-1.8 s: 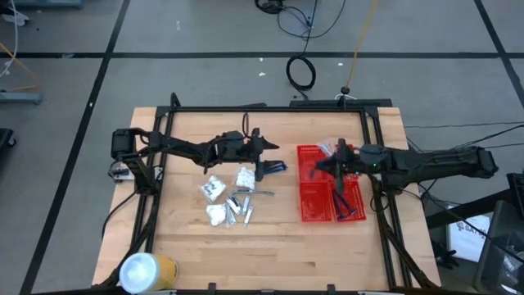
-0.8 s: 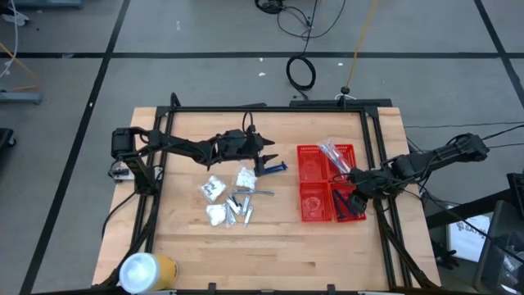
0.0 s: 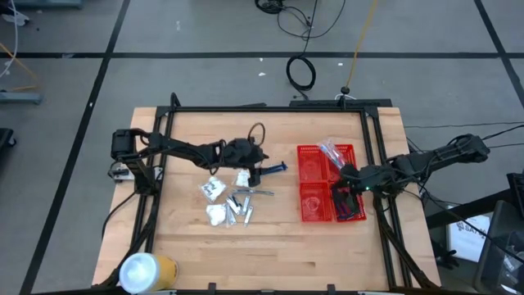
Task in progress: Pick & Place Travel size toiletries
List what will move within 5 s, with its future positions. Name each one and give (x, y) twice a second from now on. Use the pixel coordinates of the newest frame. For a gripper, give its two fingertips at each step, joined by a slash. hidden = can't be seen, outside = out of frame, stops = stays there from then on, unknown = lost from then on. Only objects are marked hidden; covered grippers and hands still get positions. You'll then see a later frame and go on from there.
blue disposable razor: (275, 170) (275, 170) (278, 175) (278, 179) (273, 181) (275, 158) (287, 158) (294, 160) (305, 165) (317, 172) (329, 180)
robot's left gripper: (270, 158)/(272, 169) (273, 165)/(274, 176) (276, 171)/(276, 181) (272, 177)/(271, 184) (270, 182)/(270, 182) (274, 162)/(274, 162) (288, 158)/(288, 159) (296, 162)/(296, 162) (296, 162)/(296, 164) (289, 152)/(290, 158) (275, 151)/(277, 162)
robot's right gripper: (330, 197)/(330, 190) (318, 173)/(318, 164) (314, 174)/(314, 165) (314, 174)/(314, 165) (314, 174)/(314, 165) (314, 171)/(315, 162) (304, 160)/(306, 151) (295, 163)/(297, 155) (295, 160)/(295, 158) (297, 157)/(297, 156) (326, 187)/(326, 186)

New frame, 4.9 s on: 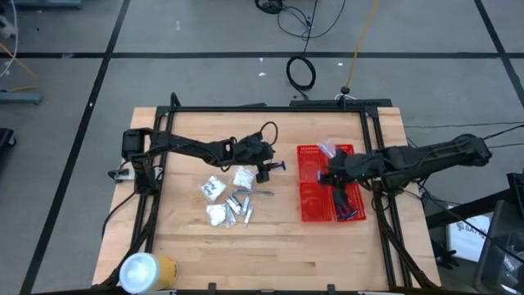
blue disposable razor: (327, 177) (336, 191) (343, 202) stops
blue disposable razor: (273, 167) (273, 167) (273, 167) (273, 167) (273, 167) (273, 167) (273, 167) (265, 162) (275, 161) (290, 161) (304, 161)
robot's left gripper: (276, 152)/(278, 163) (275, 150)/(277, 160) (275, 150)/(277, 160) (275, 150)/(277, 160) (274, 151)/(277, 161) (270, 165)/(271, 175) (265, 165)/(267, 174) (262, 165)/(262, 166) (276, 149)/(276, 150) (292, 161)/(292, 162) (304, 163)/(304, 164)
robot's right gripper: (318, 181)/(318, 180) (344, 202)/(344, 201) (347, 204)/(348, 202) (345, 207)/(349, 199) (346, 208)/(351, 200) (322, 198)/(322, 187) (309, 187)/(310, 175) (307, 177)/(309, 165) (308, 167)/(312, 156) (309, 165)/(311, 154) (305, 168)/(307, 157)

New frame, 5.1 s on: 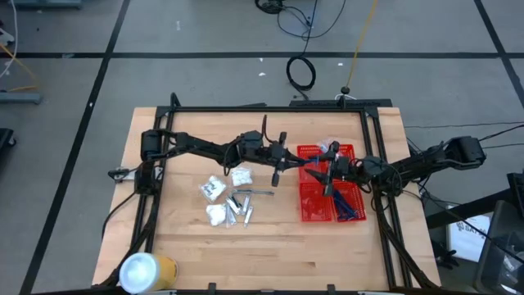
blue disposable razor: (307, 161) (307, 161) (306, 159) (332, 173) (343, 201) stops
white plastic packet: (241, 176) (241, 176) (241, 176) (241, 176) (241, 176) (241, 176) (241, 176) (242, 176) (265, 163) (291, 157) (309, 163)
robot's left gripper: (304, 163)/(304, 164) (304, 164)/(304, 165) (294, 151)/(295, 160) (264, 139)/(269, 152) (257, 136)/(263, 145) (252, 138)/(258, 147) (237, 160)/(241, 169) (242, 170)/(243, 177) (266, 161)/(266, 162) (292, 148)/(292, 149) (309, 158)/(309, 160)
robot's right gripper: (305, 168)/(307, 157) (306, 163)/(306, 162) (308, 158)/(308, 157) (324, 174)/(324, 173) (347, 197)/(348, 195) (345, 207)/(349, 201) (330, 190)/(330, 181) (316, 176)/(317, 166) (317, 167)/(319, 158) (316, 160)/(319, 152) (317, 157)/(320, 148)

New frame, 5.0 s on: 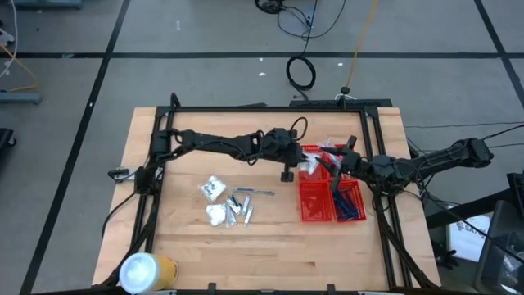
white plastic packet: (213, 188) (213, 188) (213, 188) (213, 188) (213, 188) (212, 188) (260, 156) (279, 150) (282, 151) (282, 151) (306, 154)
robot's left gripper: (309, 158)/(309, 160) (308, 148)/(309, 162) (263, 138)/(267, 156) (218, 167)/(228, 181) (205, 177)/(216, 189) (210, 182)/(213, 186) (261, 154)/(261, 154) (280, 148)/(280, 149) (285, 155)/(285, 156) (286, 153)/(286, 157) (266, 136)/(272, 152)
robot's right gripper: (317, 157)/(320, 148) (317, 156)/(321, 148) (317, 157)/(321, 148) (317, 155)/(321, 147) (317, 154)/(321, 146) (317, 155)/(321, 146) (309, 163)/(312, 155) (297, 157)/(300, 149) (288, 156)/(291, 148) (290, 151)/(290, 151) (312, 151)/(313, 151)

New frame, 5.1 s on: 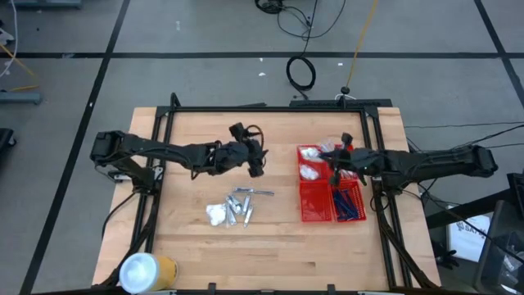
white plastic packet: (216, 214) (216, 214) (216, 214) (216, 214) (216, 214) (216, 214) (216, 214) (225, 204) (246, 181) (268, 166) (291, 152)
robot's left gripper: (262, 133)/(269, 149) (259, 130)/(266, 145) (254, 130)/(262, 144) (255, 131)/(263, 145) (245, 140)/(251, 155) (222, 193)/(223, 208) (216, 206)/(215, 220) (207, 209)/(207, 209) (270, 165)/(270, 166) (286, 153)/(286, 154) (288, 152)/(288, 152)
robot's right gripper: (317, 154)/(317, 154) (317, 160)/(318, 157) (311, 168)/(314, 157) (313, 162)/(316, 153) (307, 175)/(307, 166) (305, 174)/(305, 164) (305, 174)/(305, 165) (305, 173)/(306, 164) (304, 166)/(305, 157) (294, 158)/(296, 150) (289, 154)/(291, 148)

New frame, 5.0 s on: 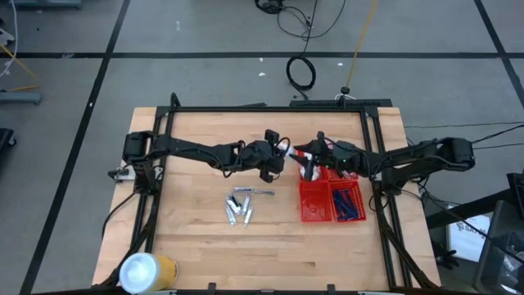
white plastic packet: (291, 152) (293, 150) (308, 158) (309, 164) stops
robot's left gripper: (288, 152)/(288, 152) (289, 151)/(289, 155) (283, 136)/(287, 153) (279, 133)/(284, 149) (277, 135)/(282, 151) (275, 136)/(281, 152) (275, 136)/(281, 152) (275, 136)/(280, 152) (275, 136)/(280, 152) (273, 138)/(277, 154) (267, 176)/(266, 192)
robot's right gripper: (289, 154)/(291, 148) (292, 148)/(293, 148) (313, 153)/(313, 153) (312, 169)/(312, 168) (310, 168)/(311, 159) (314, 157)/(319, 146) (305, 166)/(305, 165) (313, 158)/(313, 157) (315, 160)/(315, 160) (315, 151)/(315, 151) (309, 152)/(309, 151)

